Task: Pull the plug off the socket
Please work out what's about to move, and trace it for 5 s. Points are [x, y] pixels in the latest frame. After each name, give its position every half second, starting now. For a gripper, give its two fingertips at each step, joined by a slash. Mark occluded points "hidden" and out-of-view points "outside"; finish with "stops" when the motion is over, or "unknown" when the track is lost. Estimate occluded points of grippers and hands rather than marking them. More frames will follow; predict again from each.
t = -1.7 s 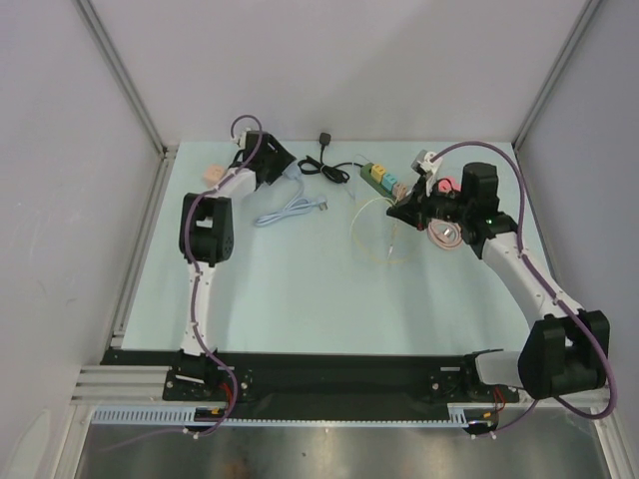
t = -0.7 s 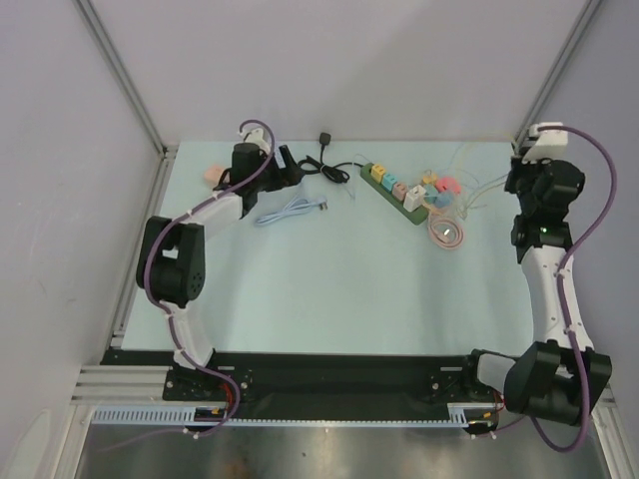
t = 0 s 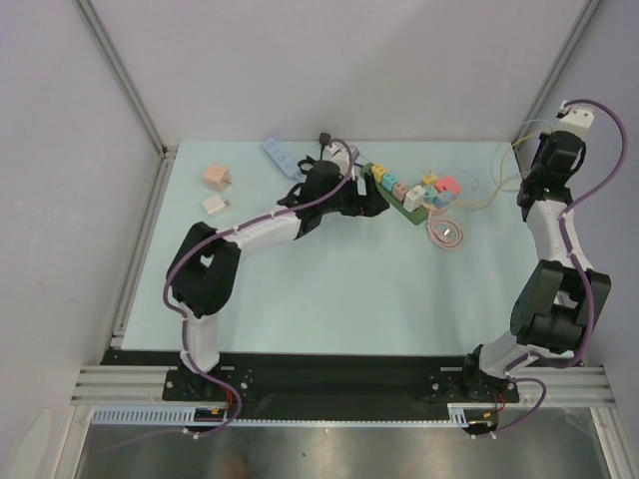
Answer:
green power strip: [393, 194] [393, 194] [393, 194] [393, 194] [392, 196] [390, 203] [390, 205] [390, 205] [390, 205] [390, 205] [383, 221]
white cube adapter: [414, 198] [414, 198] [414, 198] [412, 199] [406, 204] [395, 223] [393, 228] [393, 228] hidden hidden hidden
small pink plug: [399, 190] [399, 190] [399, 190] [398, 192] [393, 197] [384, 214] [382, 219] hidden hidden hidden hidden
thin yellow cable: [501, 172] [497, 176] [493, 180] [493, 180] [492, 180] [492, 181] [491, 182] [488, 183] [482, 202] [486, 230] [483, 232]
robot's left gripper: [362, 202]/[387, 204] [377, 199]/[402, 182] [381, 196]/[402, 179] [383, 197]/[401, 182] [377, 195]/[391, 188] [364, 210]/[383, 204] [365, 205]/[389, 207] [384, 208]/[404, 223] [385, 218]/[405, 234] [387, 222]/[399, 233] [379, 241]/[384, 249]
robot's right gripper: [558, 153]/[558, 153] [547, 160]/[547, 160] [539, 166]/[539, 166] [537, 165]/[537, 165] [535, 166]/[535, 166] [537, 168]/[537, 168] [533, 168]/[533, 168] [529, 168]/[529, 168] [510, 189]/[522, 192] [507, 175]/[529, 179] [481, 163]/[502, 159]

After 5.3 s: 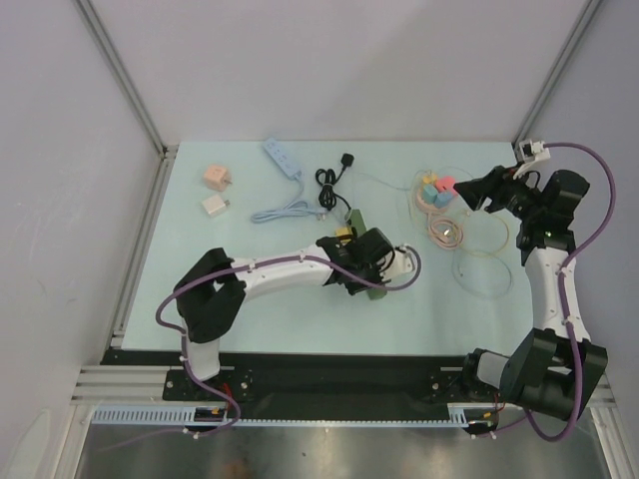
green power strip: [366, 253] [337, 251] [353, 252] [358, 261] stops
white cube adapter: hidden hidden hidden hidden hidden hidden [359, 278] [358, 278] [358, 278] [349, 281] [347, 274]
robot's left gripper: [357, 275]/[360, 285] [328, 274]/[327, 285] [345, 272]/[343, 284] [360, 262]/[358, 284] [357, 241]/[372, 276] [325, 250]/[356, 258] [343, 270]/[377, 270] [343, 274]/[374, 276] [348, 277]/[370, 280] [342, 276]/[362, 281] [334, 264]/[353, 269]
robot's right gripper: [455, 184]/[471, 181] [452, 186]/[467, 183] [452, 187]/[466, 184] [458, 186]/[472, 184] [458, 187]/[472, 185] [452, 189]/[466, 186] [450, 189]/[464, 187] [450, 189]/[463, 187] [450, 189]/[463, 187] [435, 197]/[447, 195] [390, 218]/[402, 223]

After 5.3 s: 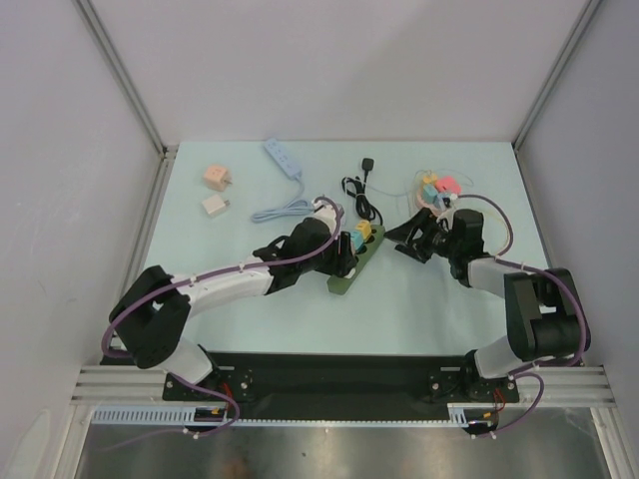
green power strip: [357, 259] [361, 258] [366, 260] [370, 261] [369, 260] [368, 261] [368, 261] [367, 261] [367, 264] [367, 267] [373, 266]
white cube adapter: [345, 268] [349, 266] [352, 268] [356, 273] [354, 276] [354, 277] [356, 277] [356, 277] [355, 279] [357, 280] [364, 281]
small pink plug: [351, 250] [354, 248] [357, 250] [361, 254] [358, 256] [358, 257] [360, 257] [359, 257] [359, 259] [362, 261] [365, 261]
robot's left gripper: [337, 257]/[355, 261] [342, 254]/[359, 258] [346, 258]/[362, 261] [350, 265]/[367, 270] [344, 269]/[361, 273] [344, 270]/[362, 275] [346, 272]/[363, 274] [347, 271]/[366, 276] [339, 276]/[355, 275] [347, 274]/[366, 276] [352, 278]/[370, 277]
robot's right gripper: [385, 234]/[395, 245] [370, 249]/[377, 264] [370, 250]/[373, 257] [378, 251]/[381, 258] [374, 252]/[379, 257] [373, 252]/[378, 257] [375, 252]/[380, 257] [375, 251]/[380, 256] [374, 252]/[378, 257] [390, 244]/[391, 245] [386, 240]/[396, 249]

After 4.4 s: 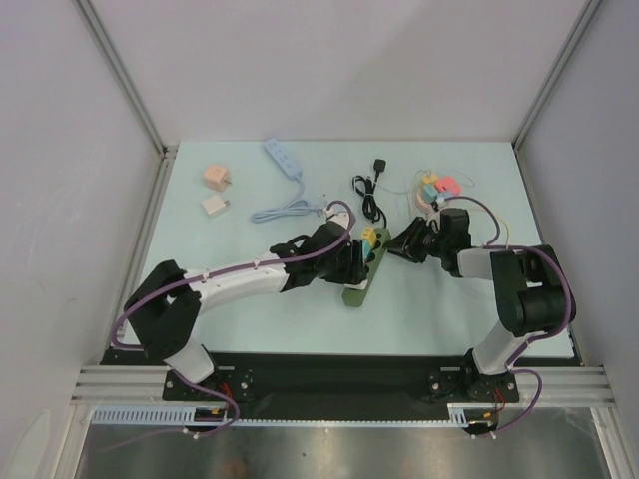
green power strip: [366, 266] [372, 267] [379, 260] [386, 250] [387, 245] [385, 244] [383, 241] [401, 232] [405, 231] [406, 228] [407, 226]
white cube adapter: [356, 279] [362, 281] [371, 276] [381, 267] [384, 262] [383, 261] [382, 258] [376, 247] [284, 245] [232, 235] [218, 229]
small pink plug: [361, 260] [364, 261] [368, 259] hidden hidden hidden hidden hidden [397, 235] [398, 231] [400, 229]
robot's left gripper: [347, 273]/[366, 276] [351, 277]/[369, 277] [361, 275]/[377, 268] [375, 266]/[389, 255] [378, 266]/[391, 255] [378, 268]/[390, 255] [374, 266]/[388, 253] [375, 259]/[390, 248] [273, 254]/[286, 241] [224, 241]/[236, 226] [213, 237]/[224, 221]
robot's right gripper: [385, 245]/[389, 248] [388, 240]/[396, 249] [387, 262]/[400, 269] [387, 277]/[403, 282] [390, 275]/[396, 277] [393, 274]/[399, 276] [390, 271]/[395, 273] [404, 263]/[411, 265] [408, 261]/[413, 264] [409, 257]/[413, 260] [411, 255]/[415, 258]

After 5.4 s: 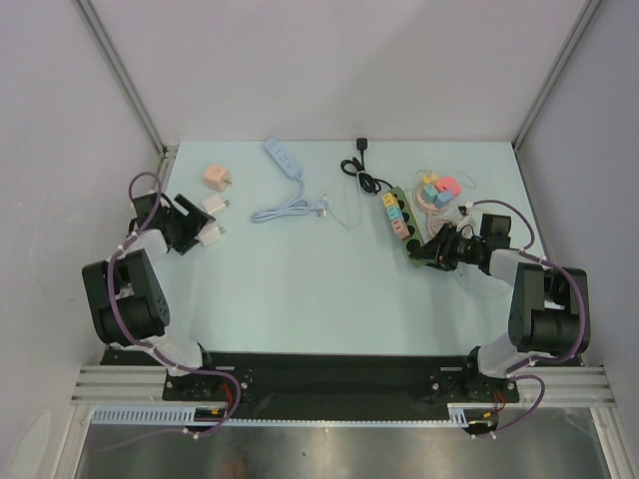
green power strip: [407, 226] [407, 225] [407, 222] [407, 219] [405, 223] [400, 241] [403, 241] [413, 232] [422, 225] stops
small pink plug: [400, 229] [400, 228] [400, 226] [400, 225] [397, 229] [389, 240] [391, 238] [399, 229] [408, 227] [410, 229] [413, 230]
robot's left gripper: [198, 240]/[213, 219] [222, 228]/[241, 215] [349, 237]/[369, 232] [391, 228]/[409, 221] [401, 225]/[409, 221] [390, 238]/[398, 237] [392, 238]/[399, 238] [400, 229]/[407, 228] [410, 226]/[417, 225] [408, 231]/[415, 229] [413, 228]/[421, 226]
robot's right gripper: [411, 254]/[415, 258] [411, 254]/[415, 257] [411, 254]/[415, 257] [412, 250]/[417, 252] [412, 249]/[418, 250] [404, 246]/[416, 247] [403, 249]/[414, 253] [390, 248]/[403, 257] [400, 249]/[405, 253] [404, 253]/[409, 257] [409, 248]/[414, 251]

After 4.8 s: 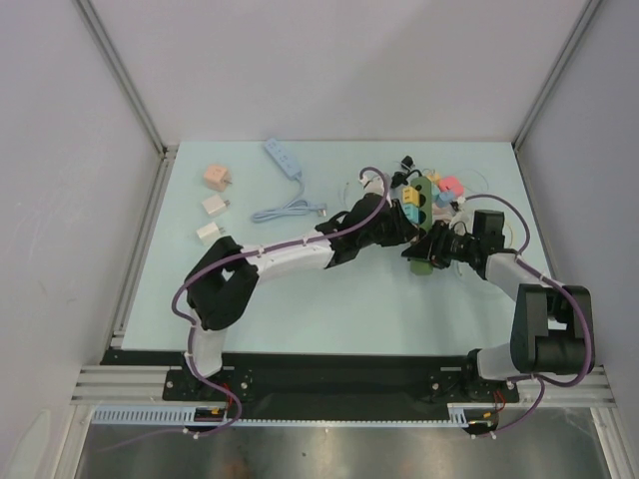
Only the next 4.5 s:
green power strip: [421, 226] [425, 222] [444, 225] [443, 225] [436, 225] stops
small pink plug: [411, 231] [415, 228] [391, 216] [354, 229] [274, 244] [237, 252] [223, 255] [220, 256] hidden hidden
robot's left gripper: [408, 231]/[416, 230] [412, 228]/[420, 228] [389, 221]/[396, 219] [358, 230]/[364, 228] [265, 246]/[270, 242] [233, 255]/[237, 248] [216, 258]/[224, 247] [199, 251]/[215, 232] [244, 240]/[265, 228] [331, 222]/[353, 218]
robot's right gripper: [405, 253]/[410, 256] [409, 250]/[415, 253] [425, 249]/[431, 253] [424, 249]/[430, 253] [419, 250]/[423, 253] stops

